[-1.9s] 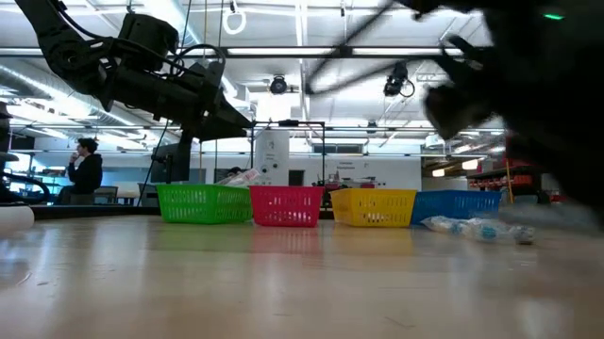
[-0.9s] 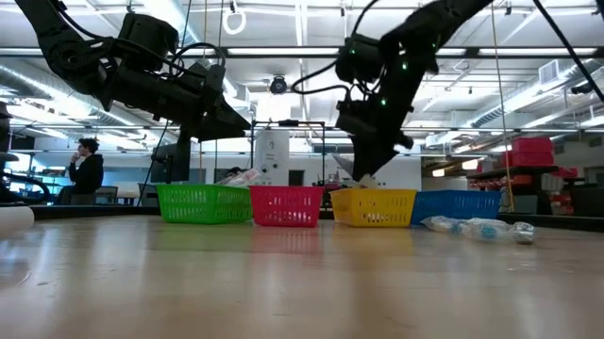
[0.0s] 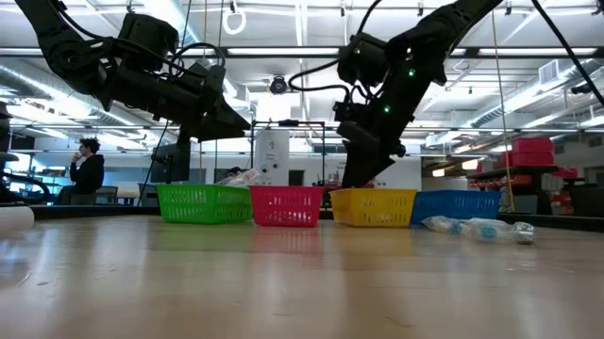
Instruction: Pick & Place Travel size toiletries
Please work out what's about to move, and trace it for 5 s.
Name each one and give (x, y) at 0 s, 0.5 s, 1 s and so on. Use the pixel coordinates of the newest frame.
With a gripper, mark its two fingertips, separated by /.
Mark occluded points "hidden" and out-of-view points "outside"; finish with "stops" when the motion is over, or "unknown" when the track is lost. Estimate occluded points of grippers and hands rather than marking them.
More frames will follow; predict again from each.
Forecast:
toothbrush in clear wrapper: (469, 228) (469, 228) (469, 228) (468, 228) (466, 227) (463, 227) (428, 193) (343, 110) (292, 61) (292, 65) (292, 72)
clear pack of cotton swabs: (523, 233) (523, 233) (523, 233) (523, 233) (524, 233) (524, 233) (533, 233) (554, 234) (567, 234) stops
robot's left gripper: (244, 133)/(249, 127) (245, 133)/(250, 126) (260, 97)/(260, 86) (259, 89)/(259, 79) (257, 103)/(258, 95) (257, 104)/(258, 96) (257, 104)/(258, 96) (257, 104)/(258, 96) (261, 85)/(260, 69) (296, 73)/(300, 54) (303, 76)/(305, 68)
robot's right gripper: (345, 188)/(355, 188) (341, 169)/(352, 163) (326, 168)/(337, 167) (346, 188)/(359, 188) (432, 182)/(450, 186) (424, 227)/(446, 234) (426, 231)/(427, 232) (312, 120)/(312, 121) (278, 36)/(278, 38) (279, 44)/(280, 47) (281, 54)/(282, 56)

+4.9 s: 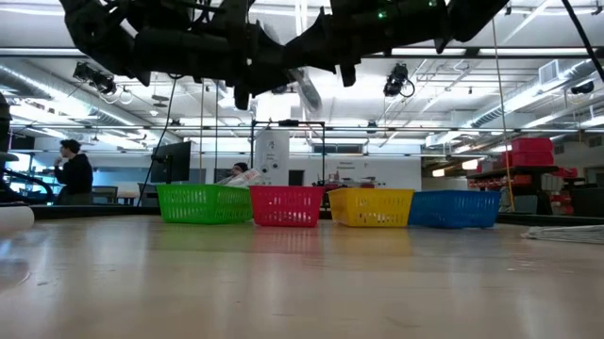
toothbrush in clear wrapper: (293, 68) (289, 91) (252, 118) (210, 147) (200, 159) (210, 168) (224, 177) (229, 181) stops
clear pack of cotton swabs: (567, 234) (567, 234) (567, 234) (567, 234) (567, 234) (567, 234) (567, 234) (567, 234) (567, 234) (506, 193) (404, 123)
robot's left gripper: (303, 74)/(306, 62) (302, 85)/(303, 83) (266, 116)/(268, 115) (212, 162)/(214, 161) (198, 174)/(202, 173) (209, 163)/(219, 160) (229, 147)/(236, 143) (233, 144)/(239, 139) stops
robot's right gripper: (281, 52)/(282, 54) (283, 66)/(286, 71) (316, 79)/(327, 87) (321, 84)/(331, 91) (321, 84)/(331, 91) (321, 84)/(331, 91) (319, 83)/(327, 92) (419, 150)/(420, 159) (568, 217)/(571, 216) (584, 245)/(585, 244) (425, 158)/(425, 164)

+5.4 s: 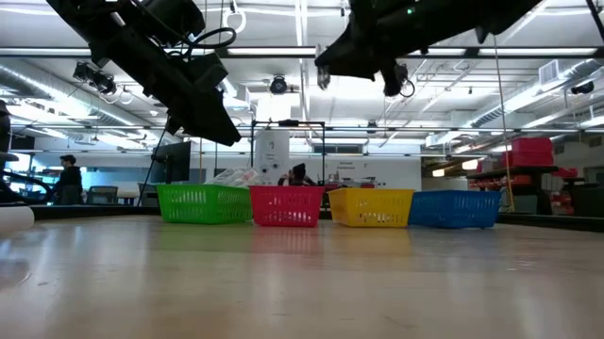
clear pack of cotton swabs: (322, 67) (304, 145) (300, 173) hidden hidden hidden hidden hidden hidden hidden hidden
white toiletry packet: (11, 219) (11, 219) (11, 219) (11, 219) (11, 219) (12, 221) (13, 224) (56, 208) (164, 166) (272, 123) hidden
robot's left gripper: (233, 143)/(239, 139) (235, 139)/(241, 135) (236, 138)/(243, 134) (245, 126)/(250, 115) (164, 145)/(169, 125) (24, 164)/(41, 127) outside outside outside/(4, 240) (260, 151)/(264, 144) (320, 90)/(324, 86)
robot's right gripper: (316, 64)/(320, 69) (299, 142)/(303, 145) (297, 169)/(308, 173) (289, 153)/(301, 158) (286, 150)/(295, 151) (286, 141)/(294, 142) (287, 146)/(296, 147) (290, 152)/(298, 152) (289, 152)/(298, 152) (383, 165)/(387, 164) (390, 151)/(396, 152)

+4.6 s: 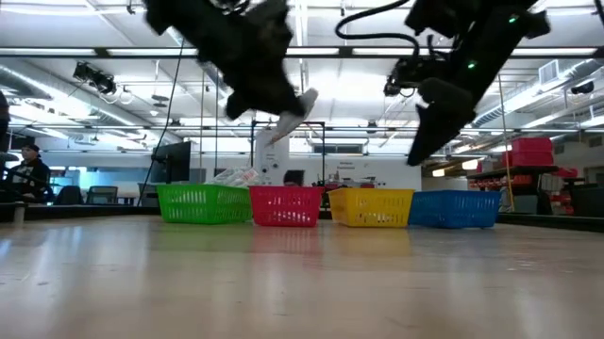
white toiletry packet: (293, 115) hidden hidden hidden hidden hidden hidden hidden (365, 174) hidden hidden
robot's left gripper: (294, 126)/(297, 120) (319, 90)/(323, 86) (316, 90)/(320, 87) (310, 87)/(315, 84) (309, 86)/(315, 83) (309, 86)/(315, 83) (306, 89)/(316, 83) (296, 98)/(308, 93) (294, 100)/(306, 96) (243, 86)/(251, 86) (180, 47)/(182, 41)
robot's right gripper: (405, 165)/(409, 164) (366, 135)/(372, 138) (312, 103)/(327, 116) (295, 107)/(313, 118) (292, 97)/(302, 105) (297, 101)/(299, 102) (299, 104)/(301, 105) (358, 162)/(360, 163) (367, 186)/(373, 188) (370, 128)/(375, 138) (439, 44)/(431, 52)

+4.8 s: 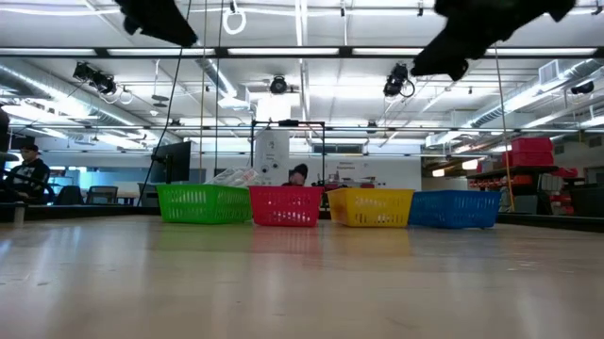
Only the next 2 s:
robot's left gripper: (194, 46)/(200, 42) (164, 40)/(159, 32) (161, 55)/(155, 47) (165, 73)/(159, 67) (165, 73)/(159, 66)
robot's right gripper: (410, 66)/(408, 76) (473, 38)/(466, 43) (498, 62)/(493, 65) (521, 71)/(515, 73) (530, 61)/(524, 63)

